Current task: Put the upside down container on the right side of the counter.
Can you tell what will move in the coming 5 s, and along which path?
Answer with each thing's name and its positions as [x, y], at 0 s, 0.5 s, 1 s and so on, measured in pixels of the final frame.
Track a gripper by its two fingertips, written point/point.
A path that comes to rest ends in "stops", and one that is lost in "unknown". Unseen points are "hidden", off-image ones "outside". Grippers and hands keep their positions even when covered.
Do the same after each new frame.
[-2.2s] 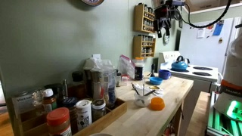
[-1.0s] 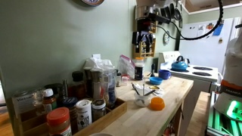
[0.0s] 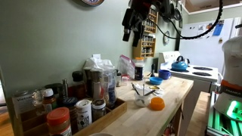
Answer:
gripper: [134, 47]/[126, 42] [124, 48]/[114, 44] [123, 53]/[112, 51] [116, 61]/[104, 64] [113, 68]/[101, 74] [112, 68]/[100, 72] [111, 67]/[100, 71] [112, 67]/[101, 70] [115, 68]/[105, 73] [113, 70]/[103, 75] [113, 74]/[103, 80]

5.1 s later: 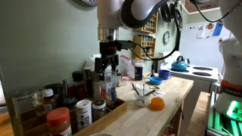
clear plastic container with label: [109, 89] [110, 86] [109, 80] [108, 77] [108, 77] [108, 76] [114, 69] [124, 63] [130, 62] [136, 66] [137, 68]
gripper: [113, 74]/[102, 80] [113, 72]/[104, 77] [112, 65]/[103, 69] [111, 62]/[103, 66] [111, 62]/[103, 66] [111, 62]/[103, 66] [116, 54]/[107, 57] [130, 50]/[121, 52] [133, 50]/[124, 52] [141, 55]/[133, 58] [141, 58]/[132, 61]

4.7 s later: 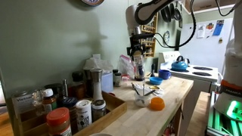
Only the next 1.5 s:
clear plastic container with label: [138, 68] [137, 69] [135, 70] [134, 71]
gripper: [142, 58]/[134, 60] [139, 58]/[130, 60] [139, 62]/[130, 63] [138, 64]/[129, 65]

